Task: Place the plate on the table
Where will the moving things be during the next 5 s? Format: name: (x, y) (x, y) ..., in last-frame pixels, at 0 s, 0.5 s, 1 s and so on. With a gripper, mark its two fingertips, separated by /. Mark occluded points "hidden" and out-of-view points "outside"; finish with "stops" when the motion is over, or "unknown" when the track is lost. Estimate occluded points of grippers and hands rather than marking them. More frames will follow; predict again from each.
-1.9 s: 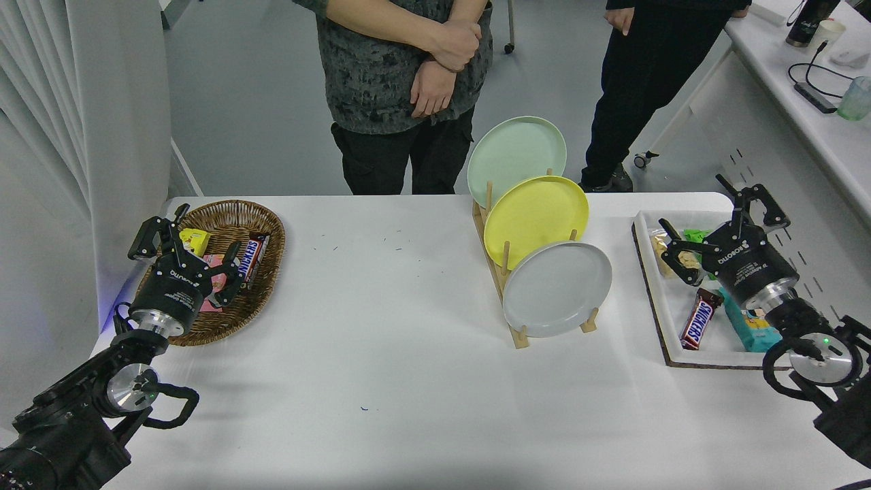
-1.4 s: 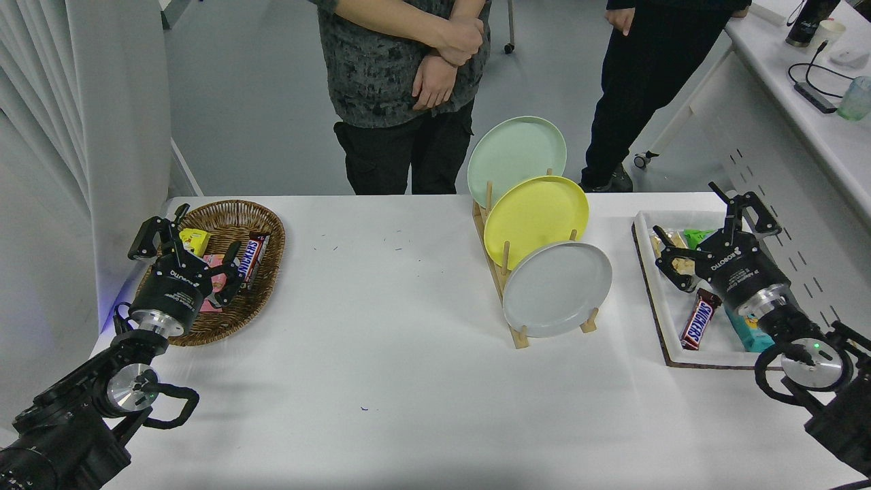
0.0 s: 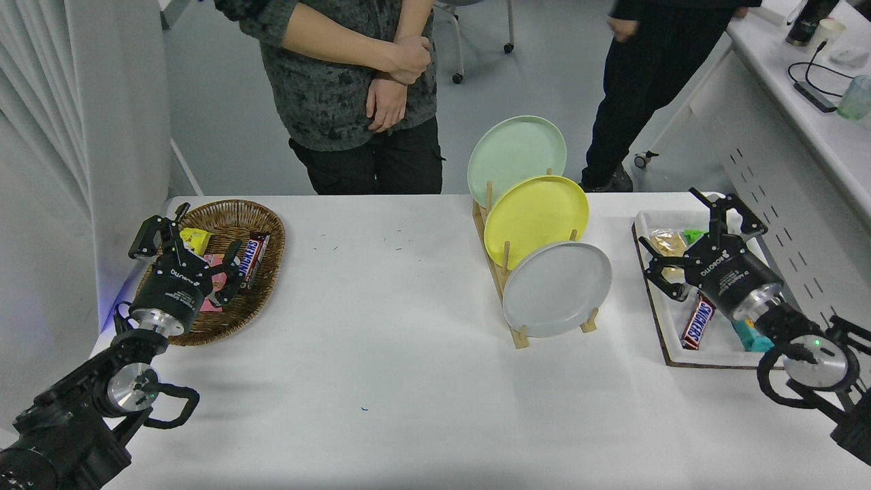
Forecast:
robot's right gripper: (695, 190)/(647, 232) (667, 196)/(628, 246) (638, 209)/(608, 260) (604, 205)/(578, 257) (584, 213)/(565, 261) (582, 219)/(567, 261) (575, 220)/(562, 255) (572, 222)/(562, 251) (568, 225)/(561, 247) (566, 230)/(560, 246) (564, 232)/(561, 239)

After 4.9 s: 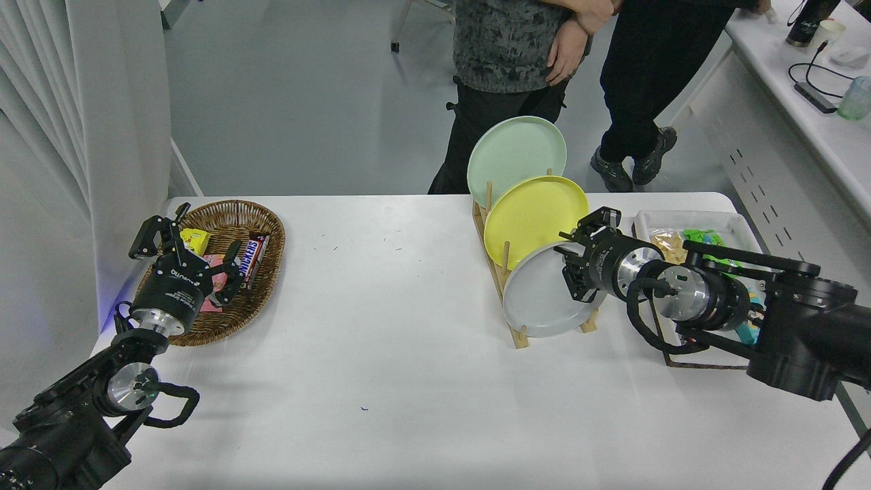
grey plate: (557, 289) (548, 286) (540, 280) (540, 264) (544, 243) (541, 226) (536, 238) (540, 290) (558, 342) (557, 381) (522, 407)
robot's right gripper: (564, 232)/(561, 242) (562, 232)/(560, 238) (560, 225)/(560, 225) (565, 212)/(565, 212) (573, 192)/(573, 192) (568, 162)/(568, 162) (563, 172)/(563, 172) (577, 240)/(577, 240) (613, 306)/(613, 306) (615, 353)/(615, 353) (586, 396)/(586, 396)

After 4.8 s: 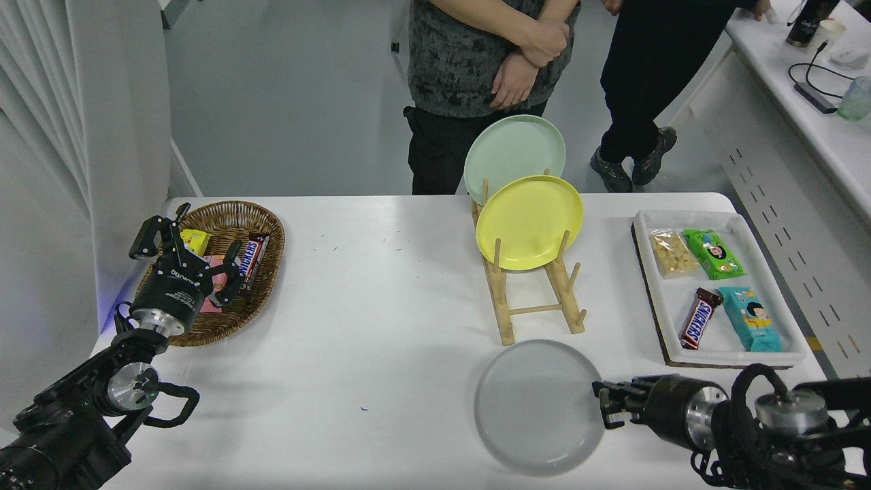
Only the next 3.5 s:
grey plate: (542, 407) (489, 407) (482, 422) stops
robot's right gripper: (602, 387)/(602, 387) (551, 404)/(551, 404) (549, 438)/(530, 437) (589, 383)/(542, 389) (626, 237)/(588, 290) (620, 184)/(608, 244) (673, 119)/(664, 172) (683, 147)/(664, 197)

